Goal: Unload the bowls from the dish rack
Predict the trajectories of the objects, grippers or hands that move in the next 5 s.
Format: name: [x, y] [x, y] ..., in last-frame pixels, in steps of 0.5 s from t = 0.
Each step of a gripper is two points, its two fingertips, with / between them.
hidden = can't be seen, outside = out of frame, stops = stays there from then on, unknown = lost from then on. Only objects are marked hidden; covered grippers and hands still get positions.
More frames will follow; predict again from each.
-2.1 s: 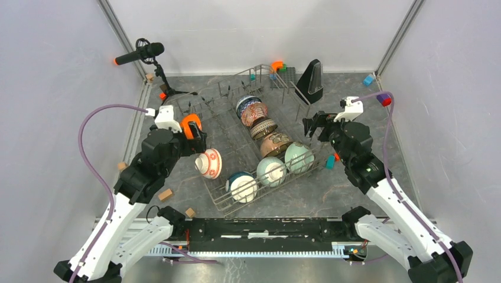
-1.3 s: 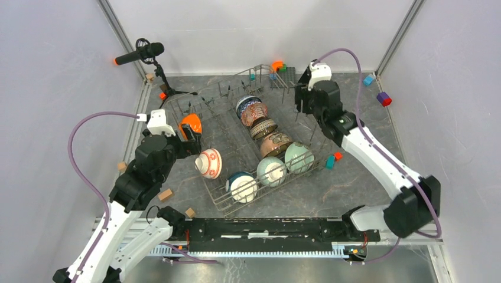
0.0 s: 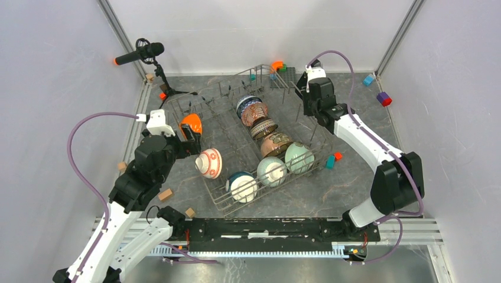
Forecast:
robot's left gripper: [176, 136]/[199, 133] [176, 136]/[200, 133] [177, 145]/[199, 138] [175, 165]/[194, 155] [179, 170]/[194, 159] [182, 170]/[195, 159] stops
robot's right gripper: [308, 105]/[313, 104] [306, 99]/[323, 97] [252, 127]/[265, 118] [222, 147]/[232, 138] [215, 159]/[225, 150] [214, 161]/[224, 154] [213, 165]/[222, 160] [213, 166]/[221, 163] [214, 164]/[220, 163] stops

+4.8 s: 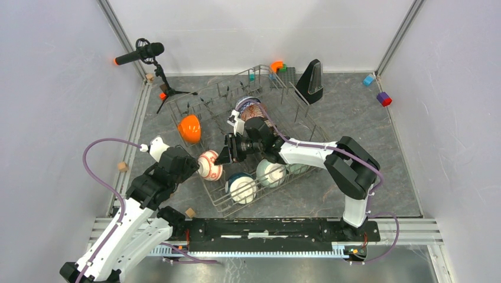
white bowl with orange pattern: [210, 166] [206, 170] [202, 172] [201, 171] [201, 171] [201, 171] [201, 170] [201, 170] [203, 168] [205, 161] [210, 153]
robot's right gripper: [215, 164]/[218, 163] [213, 168]/[215, 167] [208, 170]/[209, 169] [206, 170]/[209, 170] [202, 173]/[206, 172] [200, 168]/[204, 168] [201, 166]/[204, 166] [201, 170]/[201, 170] [204, 173]/[204, 173] [207, 164]/[207, 164] [212, 155]/[212, 155]

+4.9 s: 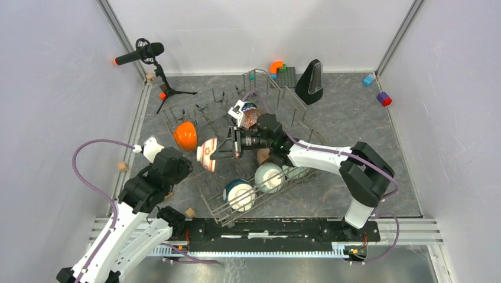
white bowl with orange pattern: [207, 155] [230, 139] [253, 124] [265, 125] [258, 149] [252, 158] [253, 160] [253, 161] [252, 162] [248, 164] [247, 166]
robot's left gripper: [181, 168]/[190, 162] [173, 164]/[192, 150] [173, 139]/[194, 129] [201, 113]/[221, 112] [212, 120]/[231, 124] [223, 134]/[244, 144] [224, 140]/[243, 151] [231, 147]/[241, 155] [228, 149]/[242, 159] [233, 155]/[237, 158] [236, 155]/[236, 155]
robot's right gripper: [211, 157]/[211, 157] [226, 143]/[226, 143] [256, 123]/[256, 123] [270, 141]/[270, 140] [263, 168]/[263, 168] [258, 174]/[258, 174] [257, 174]/[257, 174] [257, 176]/[257, 176] [256, 175]/[256, 175] [252, 177]/[252, 177] [250, 182]/[249, 176]

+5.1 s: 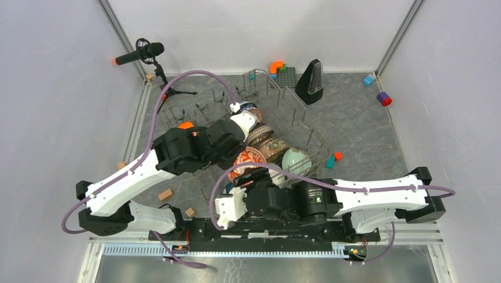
white bowl with orange pattern: [247, 167] [237, 155] [229, 151] [227, 151] [230, 150] [232, 149] [237, 152] [274, 95] [342, 79] [345, 100] [345, 103]
robot's left gripper: [235, 156]/[235, 156] [231, 148]/[231, 148] [210, 147]/[210, 147] [214, 150]/[214, 150] [217, 151]/[217, 151] [217, 150]/[217, 150] [210, 150]/[227, 145] [184, 146]/[206, 140] [169, 150]/[190, 144] [168, 154]/[189, 149] [168, 154]/[190, 149]
robot's right gripper: [248, 187]/[246, 169] [242, 192]/[251, 158] [256, 119]/[281, 106] [234, 135]/[251, 125] [238, 137]/[247, 131] [240, 136]/[243, 133] [246, 138]/[246, 138] [284, 90]/[284, 90] [356, 85]/[356, 85] [358, 107]/[358, 107] [358, 109]/[358, 109]

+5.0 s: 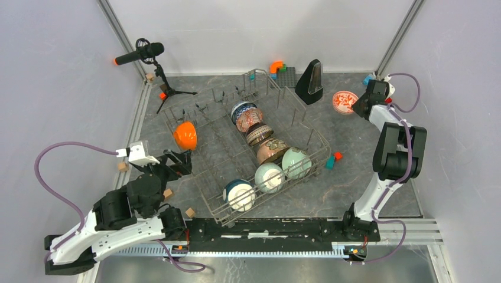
robot's left gripper: [168, 154]/[190, 149] [167, 154]/[189, 149] [167, 154]/[189, 149] [166, 154]/[188, 149] [167, 154]/[189, 148] [187, 148]/[213, 148] [206, 141]/[231, 148] [166, 143]/[191, 137] [164, 157]/[185, 147] [166, 162]/[184, 152] [167, 162]/[183, 153]
robot's right gripper: [357, 109]/[357, 109] [359, 112]/[359, 112] [355, 105]/[363, 111] [354, 84]/[367, 93] [298, 75]/[315, 75] [272, 129]/[286, 121] [277, 143]/[290, 134] [240, 133]/[250, 124] [198, 115]/[206, 109] [191, 123]/[200, 119] [188, 129]/[197, 126]

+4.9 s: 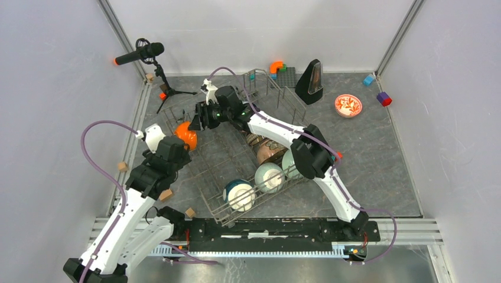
plain orange bowl: [186, 136] [186, 136] [185, 137] [184, 139] [182, 141] [182, 142] [180, 144] [179, 145] stops
blue patterned bowl: hidden [243, 113] [243, 113] [241, 114] [239, 116] [237, 117] [235, 118] stops
robot's left gripper: [167, 162]/[183, 153] [168, 161]/[183, 153] [169, 161]/[184, 153] [170, 161]/[184, 153] [171, 161]/[184, 153] [170, 162]/[183, 155] [171, 162]/[182, 156] [170, 162]/[181, 156] [168, 163]/[180, 156] [156, 158]/[170, 149] [166, 157]/[169, 154]
robot's right gripper: [189, 129]/[198, 126] [187, 132]/[195, 129] [189, 132]/[194, 131] [189, 135]/[193, 134] [189, 138]/[191, 137] [187, 140]/[190, 139] [183, 143]/[187, 142] [185, 143]/[186, 143] [180, 145]/[182, 145] [185, 135]/[191, 131] [201, 135]/[209, 128]

